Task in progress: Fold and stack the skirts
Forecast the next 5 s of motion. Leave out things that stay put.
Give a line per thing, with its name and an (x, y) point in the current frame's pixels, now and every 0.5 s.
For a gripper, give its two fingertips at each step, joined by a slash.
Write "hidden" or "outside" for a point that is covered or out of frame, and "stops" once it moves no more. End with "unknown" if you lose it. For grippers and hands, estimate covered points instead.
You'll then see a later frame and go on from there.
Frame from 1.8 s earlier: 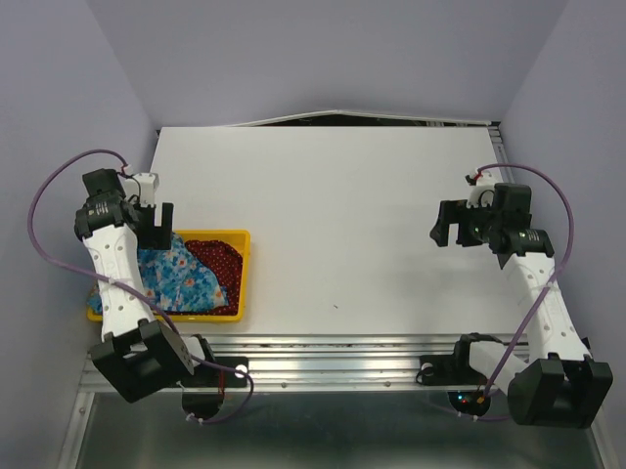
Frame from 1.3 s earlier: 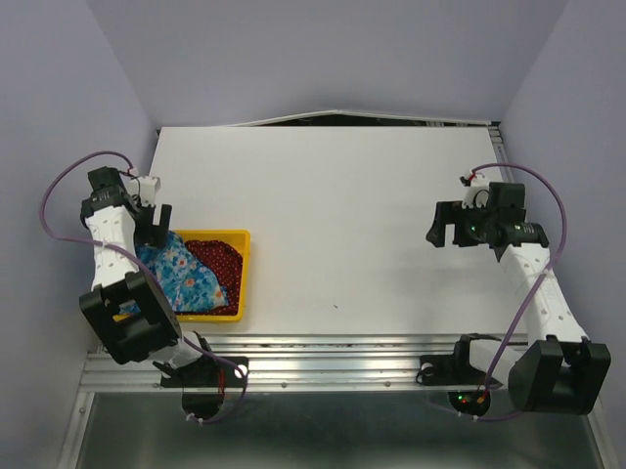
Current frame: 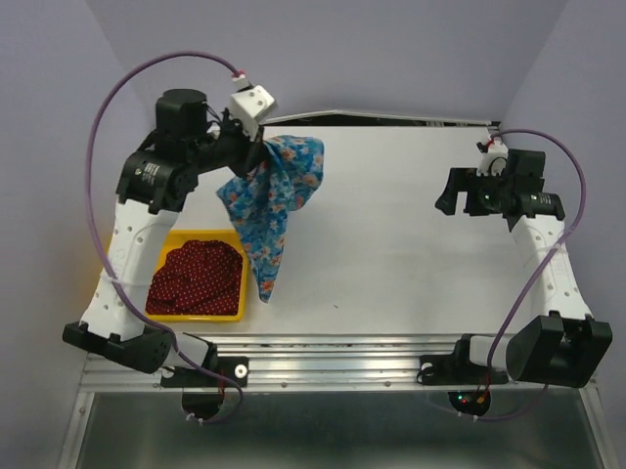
blue floral skirt: (269, 200) (354, 244) (351, 258) (350, 264) (350, 264) (349, 267) (348, 266) (368, 238) (383, 241) stops
robot's left gripper: (271, 151)/(271, 151) (341, 207)/(341, 207) (307, 225)/(306, 256) (344, 200)/(349, 226) (367, 214)/(364, 240) (369, 236)/(363, 251) (364, 242)/(364, 242) (358, 233)/(358, 233) (384, 269)/(378, 296) (398, 295)/(394, 319) (388, 303)/(387, 312)
robot's right gripper: (436, 203)/(467, 202) (449, 205)/(479, 205) (436, 231)/(459, 231) (409, 220)/(422, 220) (395, 217)/(406, 217) (393, 220)/(401, 219) (399, 224)/(399, 224) (435, 176)/(435, 176) (445, 216)/(445, 216) (452, 217)/(452, 217) (452, 217)/(452, 217)

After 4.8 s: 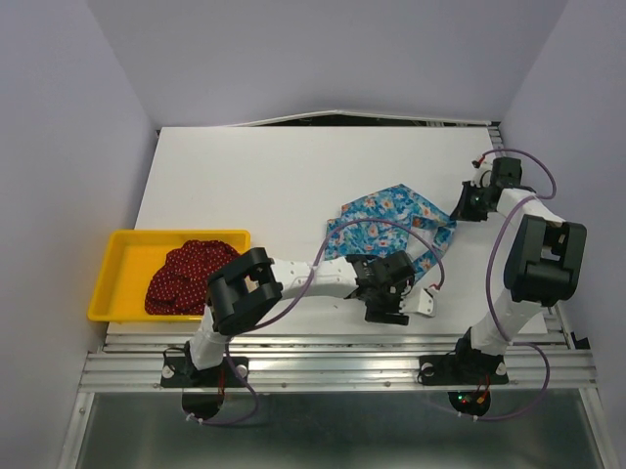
blue floral skirt: (387, 240) (386, 233) (381, 198) (364, 166) (370, 123) (362, 199) (362, 199) (362, 199) (364, 204) (356, 229) (356, 229)
robot's left gripper: (388, 297)/(384, 320) (380, 304)/(380, 304) (329, 183)/(329, 183) (309, 102)/(309, 102) (298, 138)/(298, 138) (309, 248)/(311, 283) (328, 223)/(338, 242) (332, 243)/(341, 262) (310, 253)/(310, 253) (311, 275)/(316, 298) (300, 235)/(309, 247)
robot's right gripper: (452, 216)/(452, 216) (452, 216)/(452, 216) (471, 155)/(471, 155) (450, 106)/(450, 106) (458, 105)/(458, 105) (434, 235)/(461, 231) (426, 202)/(439, 201) (426, 215)/(437, 214) (428, 234)/(438, 232) (429, 254)/(442, 251) (421, 221)/(433, 219)

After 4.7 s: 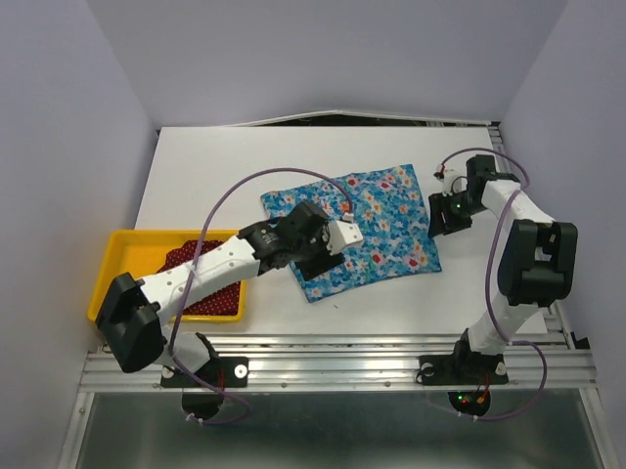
blue floral skirt: (356, 229) (356, 229) (365, 232) (368, 234) (352, 252) (341, 265) (339, 266) (339, 266) (340, 265) (339, 249) (336, 242)
robot's left gripper: (313, 248)/(322, 270) (290, 249)/(298, 257) (316, 186)/(325, 195) (308, 172)/(323, 186) (309, 233)/(320, 244) (303, 219)/(316, 233) (294, 161)/(307, 175) (286, 181)/(297, 191) (285, 196)/(290, 201) (289, 188)/(289, 188) (286, 173)/(286, 173)
robot's right gripper: (429, 235)/(442, 233) (417, 224)/(421, 223) (401, 271)/(408, 267) (402, 226)/(411, 222) (391, 271)/(396, 266) (367, 280)/(375, 272) (377, 173)/(392, 163) (380, 187)/(388, 177) (385, 186)/(385, 185) (388, 178)/(388, 178) (395, 158)/(395, 158)

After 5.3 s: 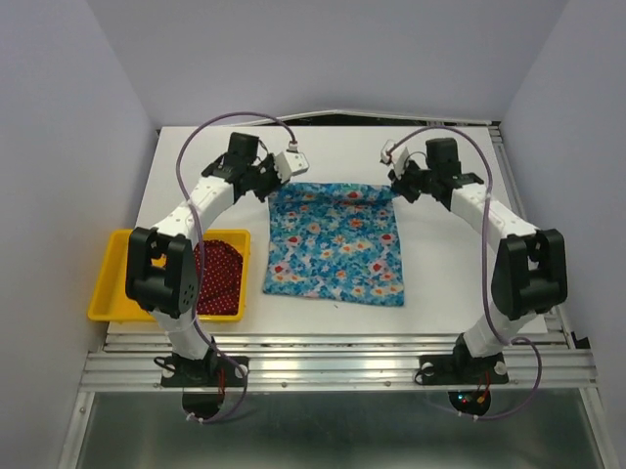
blue floral skirt: (335, 244) (335, 256) (335, 261) (335, 266) (335, 259) (334, 245) (335, 226) (335, 222) (335, 222) (334, 224) (331, 232)
robot's left gripper: (278, 188)/(278, 188) (285, 254)/(285, 254) (282, 250)/(282, 250) (280, 272)/(280, 291) (289, 264)/(293, 278) (286, 275)/(288, 282) (328, 276)/(331, 287) (326, 242)/(334, 253) (319, 249)/(325, 256) (327, 257)/(327, 257) (338, 265)/(338, 265)
robot's right gripper: (392, 188)/(392, 188) (395, 230)/(395, 230) (398, 240)/(398, 240) (390, 295)/(397, 269) (369, 296)/(375, 278) (371, 267)/(375, 258) (380, 194)/(393, 180) (386, 211)/(404, 206) (367, 231)/(379, 238) (366, 235)/(368, 237) (367, 237)/(368, 237)

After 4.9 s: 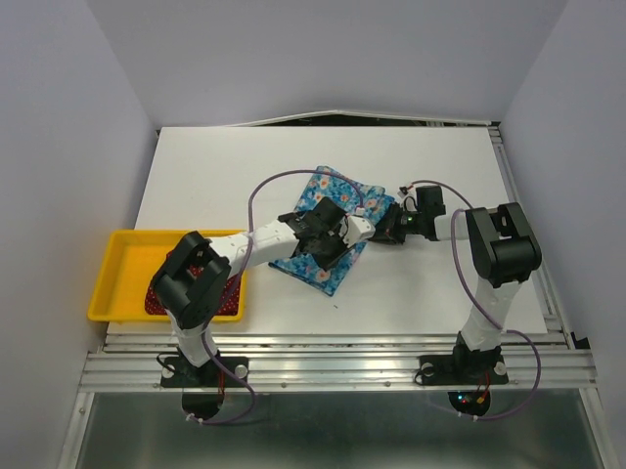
blue floral skirt: (331, 231) (331, 236) (336, 238) (338, 237) (335, 233) (335, 233) (335, 233) (333, 237) (332, 242) stops
robot's left gripper: (336, 265)/(336, 265) (347, 274)/(347, 274) (358, 279)/(358, 279) (366, 271)/(371, 279) (324, 270)/(328, 294) (328, 269)/(331, 290) (335, 276)/(335, 276) (340, 287)/(340, 287) (339, 280)/(339, 280) (335, 257)/(335, 257) (335, 265)/(335, 265)
robot's right gripper: (366, 237)/(367, 237) (367, 236)/(370, 238) (376, 226)/(392, 236) (366, 227)/(372, 231) (368, 224)/(368, 224) (367, 225)/(367, 225) (367, 225)/(367, 225) (367, 231)/(367, 231) (365, 246)/(365, 246) (358, 249)/(366, 247) (371, 221)/(387, 220)

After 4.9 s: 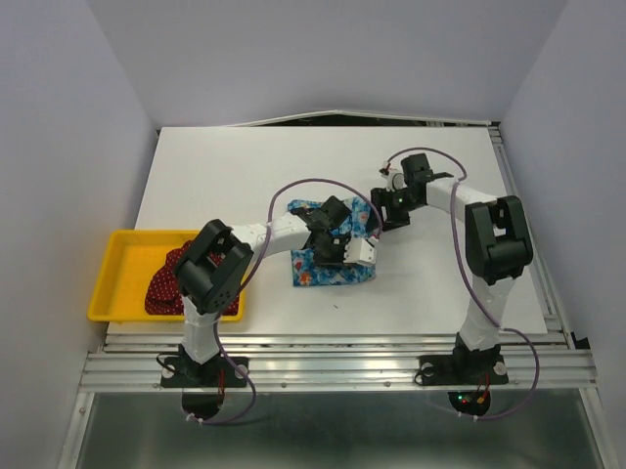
blue floral skirt: (333, 243) (335, 245) (336, 249) (338, 250) (339, 245) (339, 246) (340, 246) (341, 246) (341, 246) (341, 246) (353, 237)
robot's left gripper: (335, 265)/(335, 265) (336, 267)/(336, 267) (334, 273)/(334, 273) (340, 256)/(340, 256) (344, 227)/(344, 227) (346, 224)/(346, 224) (343, 235)/(343, 235) (349, 221)/(349, 231) (343, 186)/(348, 199) (331, 221)/(337, 224) (323, 206)/(335, 211)
robot's right gripper: (368, 230)/(384, 229) (359, 196)/(370, 195) (343, 215)/(348, 212) (349, 225)/(350, 224) (346, 228)/(347, 228) (345, 231)/(346, 231) (345, 218)/(350, 216) (387, 196)/(398, 198) (377, 216)/(384, 216) (357, 246)/(366, 248) (370, 225)/(384, 224)

